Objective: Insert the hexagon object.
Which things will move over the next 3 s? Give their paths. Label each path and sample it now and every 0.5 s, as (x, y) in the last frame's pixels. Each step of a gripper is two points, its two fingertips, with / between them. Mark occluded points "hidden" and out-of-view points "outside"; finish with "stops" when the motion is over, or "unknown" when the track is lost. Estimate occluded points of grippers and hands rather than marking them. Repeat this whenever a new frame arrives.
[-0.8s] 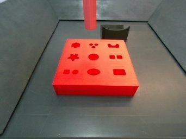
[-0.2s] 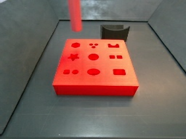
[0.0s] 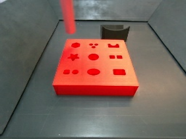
red hexagonal peg: (67, 10) (70, 15) (73, 19) (75, 21) (74, 24) (74, 26) (75, 33)
gripper: outside (71, 1)/(58, 1) (78, 1)/(65, 2) (80, 6)/(67, 7) (79, 10)/(66, 10) (79, 14)/(68, 14) (80, 21)/(68, 21)

